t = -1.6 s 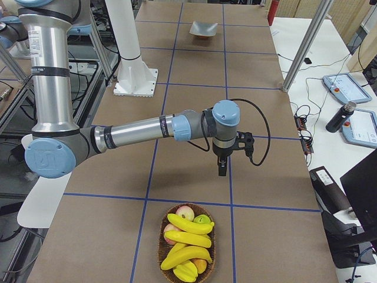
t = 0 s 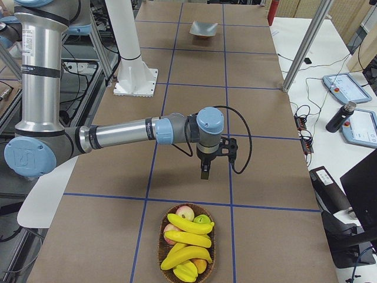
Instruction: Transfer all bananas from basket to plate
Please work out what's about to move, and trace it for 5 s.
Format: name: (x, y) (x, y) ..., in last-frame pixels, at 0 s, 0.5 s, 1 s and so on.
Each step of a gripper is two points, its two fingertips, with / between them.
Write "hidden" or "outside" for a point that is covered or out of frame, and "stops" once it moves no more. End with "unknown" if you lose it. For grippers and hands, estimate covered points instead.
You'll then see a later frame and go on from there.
robot's right gripper: (206, 157)/(205, 176) (202, 171)/(201, 189) (196, 182)/(194, 200) (197, 190)/(192, 206) (194, 201)/(188, 216) (192, 210)/(185, 225) (192, 212)/(184, 226) (191, 215)/(184, 226) (190, 216)/(184, 226) stops

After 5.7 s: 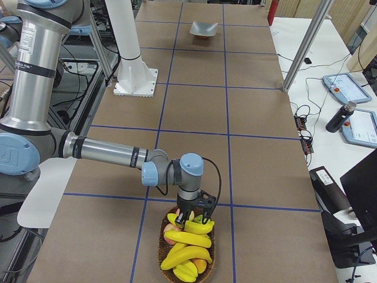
yellow banana: (190, 225) (194, 218) (205, 201) (217, 182) (220, 145) (222, 106) (222, 76) (217, 67) (215, 62) (214, 59) (214, 56)
robot's left gripper: outside/(209, 4) (210, 0)/(208, 4) (211, 0)/(209, 4) outside/(218, 3) (228, 11)/(229, 14) (230, 25)/(231, 27) (232, 35)/(233, 36) (233, 39)/(233, 39) (231, 43)/(232, 42) (227, 47)/(229, 44) (222, 52)/(224, 50)
robot's right gripper: (186, 220)/(182, 228) (190, 215)/(187, 221) (194, 207)/(191, 214) (212, 182)/(210, 189) (227, 134)/(227, 140) (222, 93)/(222, 99) (216, 74)/(215, 79) (210, 66)/(208, 71) (210, 58)/(207, 63) (210, 55)/(207, 61) (209, 51)/(207, 57)

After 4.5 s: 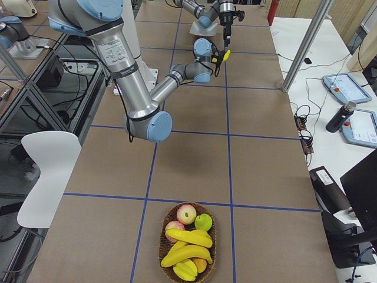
yellow banana: (214, 59) (214, 55) (213, 54) (213, 53) (213, 52) (212, 52) (211, 50) (213, 39) (212, 29) (209, 25) (208, 24)
robot's left gripper: (227, 47)/(228, 45) (222, 53)/(224, 50) (219, 56)/(220, 53) (218, 58)/(219, 56) (218, 59)/(218, 58) (217, 59)/(218, 58) (216, 58)/(217, 57) (219, 47)/(219, 46) (217, 34)/(218, 35) (214, 27)/(213, 29) (212, 27)/(212, 29)
robot's right gripper: (210, 55)/(207, 60) (209, 51)/(207, 57) (209, 50)/(207, 55) (209, 49)/(206, 54) (209, 49)/(206, 55) (211, 45)/(205, 58) (209, 50)/(204, 64) (213, 62)/(207, 77) (216, 72)/(210, 87) (217, 78)/(211, 92) (217, 78)/(211, 92)

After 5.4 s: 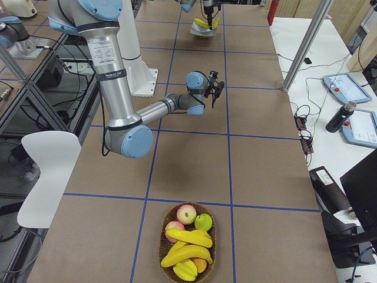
robot's left gripper: (211, 28)/(211, 30) (210, 30)/(210, 32) (210, 29)/(209, 33) (210, 28)/(209, 32) (211, 20)/(210, 24) stops
robot's right gripper: (217, 78)/(211, 92) (216, 79)/(210, 93) (216, 79)/(210, 92) (216, 79)/(210, 92) (215, 88)/(209, 102) (217, 112)/(211, 127) (219, 141)/(215, 159) (213, 170)/(209, 190) (191, 207)/(187, 229) (178, 222)/(173, 244) (180, 225)/(175, 244)

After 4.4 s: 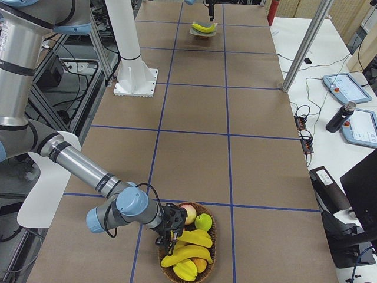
yellow banana: (189, 237) (189, 237) (189, 237) (189, 237) (189, 237) (194, 231) (201, 223) (212, 210) (243, 177) (262, 141) (255, 108)
robot's left gripper: (213, 20)/(212, 22) (213, 20)/(212, 22) (213, 20)/(211, 22) (213, 20)/(211, 22) (213, 20)/(211, 22) (212, 20)/(211, 22) (212, 20)/(211, 22) (213, 20)/(212, 22) (221, 24)/(222, 25) (229, 34)/(231, 35) (231, 40)/(234, 40)
robot's right gripper: (180, 220)/(174, 242) (179, 224)/(174, 245) (181, 225)/(176, 244) (181, 226)/(176, 243) (180, 226)/(176, 241) (180, 227)/(178, 236) (185, 220)/(183, 229) (197, 207)/(197, 217) (227, 180)/(227, 189) (249, 135)/(248, 142) (244, 98)/(243, 106)

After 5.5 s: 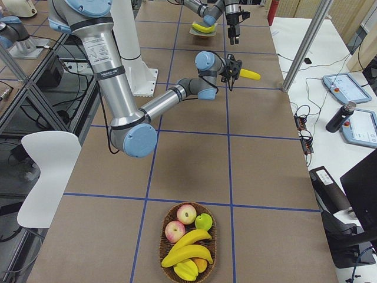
yellow banana: (246, 74) (235, 60) (227, 49) (225, 46) (224, 42) (222, 40) (221, 40) (220, 40) (219, 40) stops
robot's left gripper: (233, 45)/(237, 44) (234, 45)/(240, 43) (232, 44)/(240, 39) (228, 46)/(237, 39) (226, 46)/(235, 36) (224, 47)/(233, 37) (223, 47)/(233, 37) (223, 48)/(231, 38) (222, 49)/(229, 40) (222, 48)/(226, 44) (221, 49)/(225, 45)
robot's right gripper: (235, 68)/(233, 74) (223, 49)/(221, 55) (218, 41)/(215, 46) (215, 36)/(213, 42) (214, 34)/(212, 39) (214, 32)/(212, 37) (212, 32)/(210, 37) (212, 32)/(210, 37) (211, 32)/(209, 37) (211, 31)/(206, 41) (209, 34)/(204, 46)

